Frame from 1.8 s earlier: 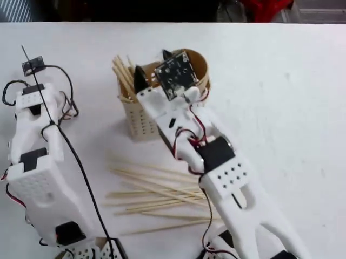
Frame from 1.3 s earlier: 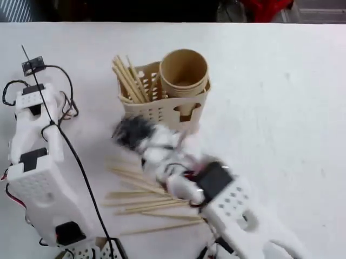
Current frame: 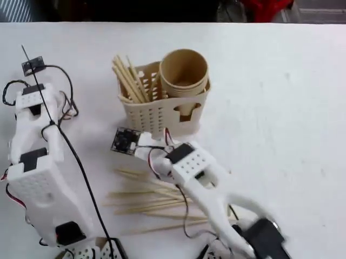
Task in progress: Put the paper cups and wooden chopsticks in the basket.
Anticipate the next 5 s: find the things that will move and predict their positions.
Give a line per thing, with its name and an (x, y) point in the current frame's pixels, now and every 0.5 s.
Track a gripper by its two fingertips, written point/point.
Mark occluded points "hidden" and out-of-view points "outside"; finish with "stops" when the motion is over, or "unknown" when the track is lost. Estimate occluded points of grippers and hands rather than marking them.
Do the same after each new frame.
wooden chopstick: (154, 168) (154, 163) (154, 161) (153, 163) (151, 166) hidden (131, 98) (124, 37) (129, 70) (131, 81) (132, 81)
wooden chopstick: (159, 178) (155, 176) (154, 176) (154, 174) (152, 172) hidden (134, 101) (126, 39) (131, 70) (134, 81) (135, 81)
left gripper: (58, 118)/(54, 118) (58, 118)/(54, 118) (58, 118)/(54, 118) (58, 118)/(54, 118) (58, 118)/(54, 118) (58, 118)/(54, 118) (58, 118)/(54, 118) (58, 118)/(54, 118) (58, 118)/(54, 118) (61, 123)/(55, 119) (64, 130)/(56, 120)
right gripper: (158, 177)/(161, 165) (131, 121)/(135, 115) (140, 146)/(145, 135) (150, 175)/(154, 162) (147, 170)/(149, 163) (149, 154)/(152, 149) (131, 102)/(137, 96) (123, 45)/(130, 42) (130, 41)/(150, 34) (169, 95)/(188, 88) (214, 160)/(227, 156)

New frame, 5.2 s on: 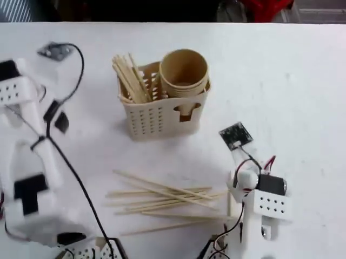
wooden chopstick: (163, 185) (163, 185) (163, 185) (163, 182) (159, 169) (160, 150) (169, 77) (158, 64) (147, 59) (134, 79) (133, 79)
left gripper: (65, 133)/(56, 121) (98, 192)/(95, 175) (132, 197)/(130, 178) (156, 186)/(154, 170) (155, 171)/(155, 167) (152, 154)/(151, 150) (151, 92)/(148, 87) (151, 74)/(148, 73) (149, 62)/(142, 62) (139, 87)/(122, 81) (146, 183)/(137, 167)
right gripper: (232, 186)/(243, 182) (238, 193)/(247, 190) stops

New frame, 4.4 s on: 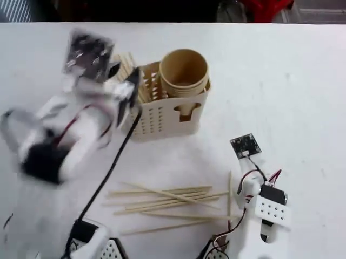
wooden chopstick: (170, 195) (170, 195) (170, 195) (170, 196) (168, 177) (164, 149) stops
wooden chopstick: (160, 190) (160, 190) (160, 190) (160, 190) (160, 178) (159, 160) stops
wooden chopstick: (157, 193) (157, 193) (157, 193) (157, 193) (155, 181) (154, 162) stops
wooden chopstick: (155, 200) (155, 200) (155, 200) (155, 200) (155, 189) (155, 174) stops
wooden chopstick: (177, 201) (177, 201) (177, 201) (177, 201) (177, 193) (178, 181) (177, 182) stops
wooden chopstick: (166, 206) (166, 206) (166, 206) (166, 206) (167, 196) (167, 181) (167, 183) stops
wooden chopstick: (190, 216) (190, 216) (190, 216) (190, 216) (189, 205) (188, 188) (188, 192) (187, 195) stops
left gripper: (138, 67)/(119, 63) (142, 165)/(130, 151) (151, 206)/(147, 185) (154, 217)/(152, 192) (151, 202)/(150, 180) (130, 165)/(127, 153) (88, 141)/(83, 132) (45, 117)/(39, 112) (15, 103)/(9, 100) (2, 104)/(0, 100) (2, 105)/(0, 101)
right gripper: (240, 194)/(249, 192) (240, 194)/(249, 192) (240, 194)/(249, 192) (240, 194)/(249, 192) (240, 194)/(249, 192) (228, 200)/(236, 196) (199, 214)/(203, 206) (171, 229)/(170, 216) (153, 233)/(151, 218) (151, 221)/(150, 207) (148, 232)/(146, 224)

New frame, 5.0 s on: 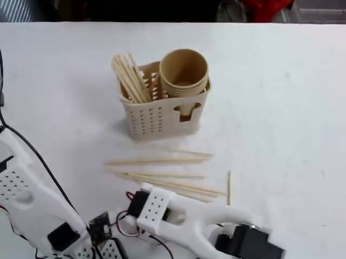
wooden chopstick: (155, 174) (155, 174) (155, 174) (155, 174) (156, 174) (157, 173) (158, 172) (163, 168) (170, 164) (177, 160) (174, 157)
wooden chopstick: (176, 184) (176, 184) (176, 184) (177, 184) (178, 184) (178, 183) (178, 181) (178, 177) (178, 173) (178, 169) (178, 166)
wooden chopstick: (167, 185) (167, 185) (167, 185) (167, 185) (168, 185) (168, 183) (168, 182) (168, 179) (167, 175) (167, 172) (166, 168)
wooden chopstick: (187, 196) (188, 194) (189, 192) (189, 192) (189, 192) (190, 192) (190, 193) (186, 194) (181, 195) (176, 196) (174, 197)
wooden chopstick: hidden hidden (169, 200) (169, 200) (169, 200) (168, 198) (167, 196) (166, 190) (165, 183) (163, 176) (163, 171)
left gripper: (2, 105)/(0, 101) (3, 109)/(0, 105) (3, 113)/(0, 108) (47, 149)/(43, 138) (102, 193)/(97, 175) (131, 201)/(128, 179) (155, 199)/(152, 175) (161, 194)/(158, 171) (162, 189)/(159, 169) (163, 183)/(160, 166) (164, 178)/(161, 163)
right gripper: (148, 232)/(146, 224) (151, 196)/(152, 188) (153, 159)/(157, 151) (190, 169)/(196, 163) (235, 190)/(243, 188) (245, 195)/(254, 194) stops

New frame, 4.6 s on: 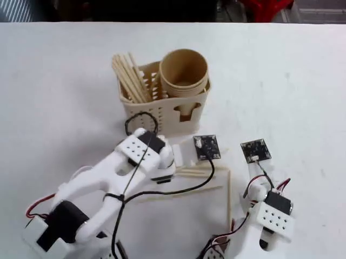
wooden chopstick: (178, 159) (173, 156) (167, 153) (163, 151) (162, 149) (162, 148) (160, 145) (159, 142) stops
wooden chopstick: (178, 168) (178, 165) (178, 163) (176, 161) stops
wooden chopstick: (167, 171) (166, 168) (166, 164) stops
wooden chopstick: (175, 196) (174, 197) (174, 199) (174, 200) (174, 200) (174, 200) (174, 200) (174, 200) (174, 200) (174, 199) (172, 184)
wooden chopstick: (163, 174) (162, 170) (161, 166) (160, 165) (157, 168) stops
left gripper: (163, 182)/(160, 165) (165, 177)/(162, 163) (166, 172)/(163, 161) (165, 168)/(161, 156) (162, 175)/(158, 161) (157, 170)/(152, 156) (154, 164)/(148, 150) (151, 173)/(146, 156) (141, 205)/(138, 186) (140, 210)/(139, 200) (142, 193)/(141, 189)

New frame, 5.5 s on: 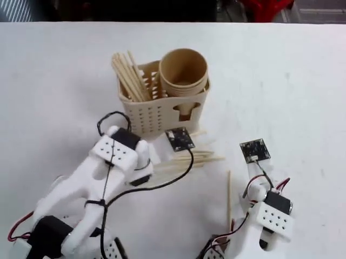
wooden chopstick: (175, 161) (175, 161) (175, 161) (175, 161) (176, 154) (186, 115) (189, 67) (177, 81) (176, 142) stops
wooden chopstick: (165, 164) (165, 164) (165, 164) (164, 164) (165, 156) (174, 120) (178, 76) (159, 41) (147, 45) (156, 74) (156, 74)
wooden chopstick: (168, 160) (154, 177) (147, 183) stops
wooden chopstick: (156, 170) (156, 169) (157, 169) (157, 168) (159, 159) (167, 124) (172, 80) (157, 44) (141, 48) (135, 78) (135, 78)
left gripper: (142, 172)/(140, 167) (132, 179)/(127, 166) (143, 176)/(137, 159) (154, 172)/(150, 160) (156, 162)/(155, 156) (160, 130)/(158, 124) (164, 89)/(160, 83) (158, 53)/(151, 48) (148, 48)/(137, 46) (140, 75)/(123, 71) (136, 141)/(127, 130)

